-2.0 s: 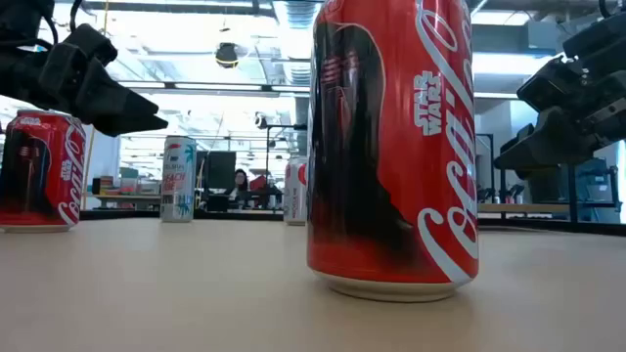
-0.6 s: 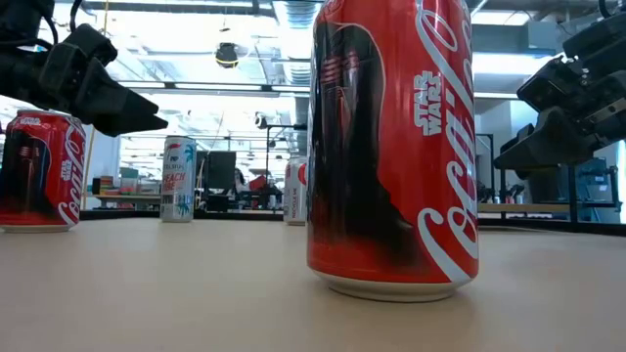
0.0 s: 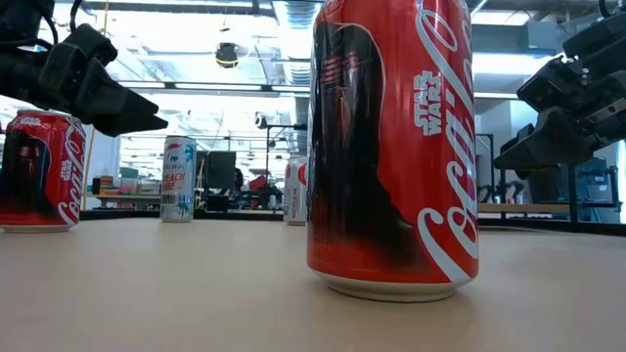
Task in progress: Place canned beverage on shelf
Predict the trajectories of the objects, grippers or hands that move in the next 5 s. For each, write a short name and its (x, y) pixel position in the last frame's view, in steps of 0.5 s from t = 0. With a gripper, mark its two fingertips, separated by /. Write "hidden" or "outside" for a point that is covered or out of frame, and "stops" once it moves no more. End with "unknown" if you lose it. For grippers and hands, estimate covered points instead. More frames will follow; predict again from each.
robot's left gripper: (167, 124)/(158, 112) (167, 124)/(158, 112) (167, 124)/(158, 112) (164, 132)/(162, 102) (165, 131)/(163, 103) (164, 131)/(167, 108) (164, 132)/(166, 106) (166, 128)/(162, 97) (173, 89)/(164, 68) (172, 74)/(164, 54) (171, 88)/(164, 66)
robot's right gripper: (489, 177)/(487, 178) (489, 177)/(487, 178) (489, 177)/(487, 178) (480, 156)/(478, 157) (453, 14)/(451, 17) outside outside (338, 17)/(330, 45) (338, 30)/(325, 47) (329, 35)/(322, 56) (332, 92)/(320, 104)

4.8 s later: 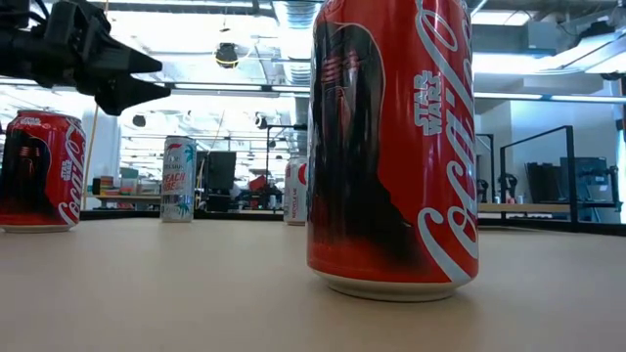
robot's right gripper: (337, 63)/(327, 81) (325, 98)/(316, 108) (333, 106)/(323, 116) (333, 113)/(324, 122) (336, 114)/(328, 123) (351, 88)/(344, 97) (358, 116)/(359, 119) (349, 122)/(352, 125) (351, 131)/(355, 135) (350, 135)/(353, 139) (350, 136)/(354, 140)

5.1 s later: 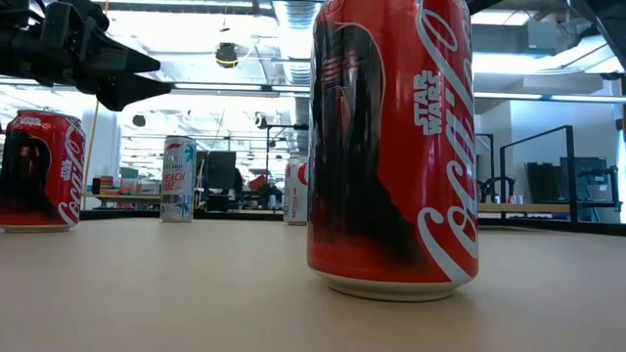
slim white Celsius Peach Vibe can: (178, 179) (178, 179) (178, 179) (178, 179) (178, 179) (178, 179) (178, 179) (178, 179) (176, 179) (179, 177) (203, 169)
robot's left gripper: (171, 86)/(162, 67) (171, 86)/(162, 67) (170, 90)/(161, 73) (166, 113)/(156, 98) (162, 125)/(152, 109) (158, 87)/(166, 74) (168, 92)/(192, 90) (176, 140)/(197, 140) (169, 148)/(189, 149) (171, 150)/(187, 149) (182, 147)/(193, 146)
robot's right gripper: (349, 135)/(353, 140) (345, 108)/(350, 115) outside/(287, 16) outside outside outside outside outside outside/(307, 1) outside/(307, 1) outside/(331, 15)

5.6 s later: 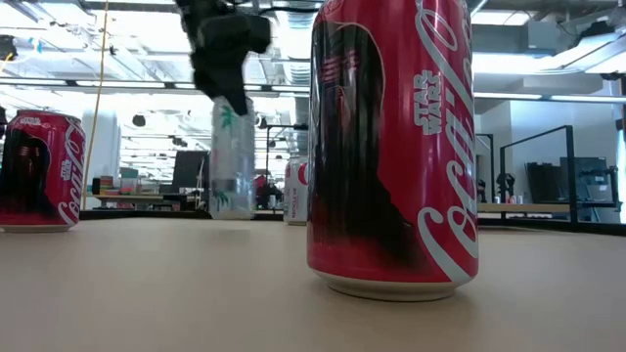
slim white Celsius Peach Vibe can: (233, 158) (278, 165) (296, 168) (296, 168) (296, 168) (296, 168) (299, 168) (299, 168) (298, 168) (299, 153) (304, 138)
robot's left gripper: (243, 121)/(248, 113) (299, 126)/(307, 119) (299, 126)/(309, 115) (293, 72)/(297, 63) (212, 61)/(212, 54) (183, 50)/(178, 48) (175, 42)/(179, 57) (168, 41)/(174, 54) (159, 32)/(166, 43) (151, 27)/(159, 39) (146, 24)/(155, 34)
robot's right gripper: outside outside/(446, 10) (443, 6)/(429, 35) (394, 19)/(397, 45) (299, 55)/(327, 72) (282, 90)/(315, 107) (278, 111)/(312, 125) (278, 117)/(313, 130) (277, 129)/(303, 139) (273, 73)/(270, 94) (297, 72)/(274, 94)

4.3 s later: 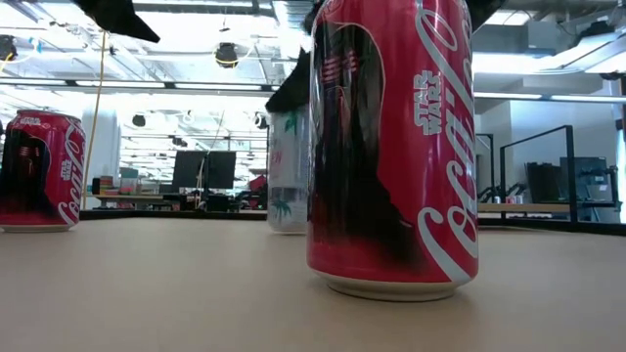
slim white Celsius Peach Vibe can: (295, 166) (304, 134) (305, 144) (305, 154) stops
robot's right gripper: (269, 114)/(284, 124) (295, 68)/(274, 93) (302, 83)/(279, 105) (295, 84)/(273, 108) (279, 38)/(282, 71) (286, 46)/(313, 78) (279, 71)/(310, 93) (279, 94)/(311, 112) (282, 68)/(312, 90) (279, 65)/(309, 91) (281, 76)/(311, 100)

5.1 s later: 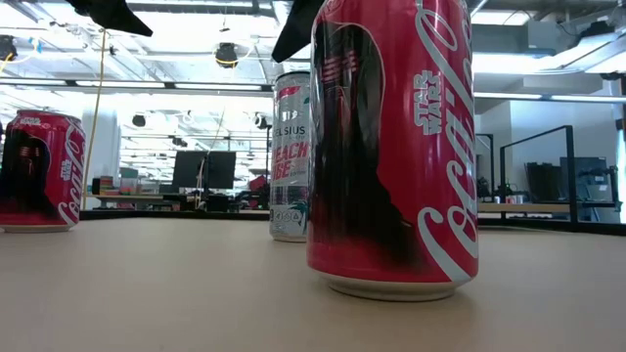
robot's right gripper: (279, 72)/(309, 99) (280, 85)/(309, 109) (275, 98)/(304, 118) (306, 72)/(320, 90) (379, 53)/(379, 61) (387, 103)/(389, 110) (392, 123)/(394, 129) (393, 124)/(395, 133) (388, 89)/(390, 103) (417, 105)/(413, 111) (424, 159)/(424, 159)

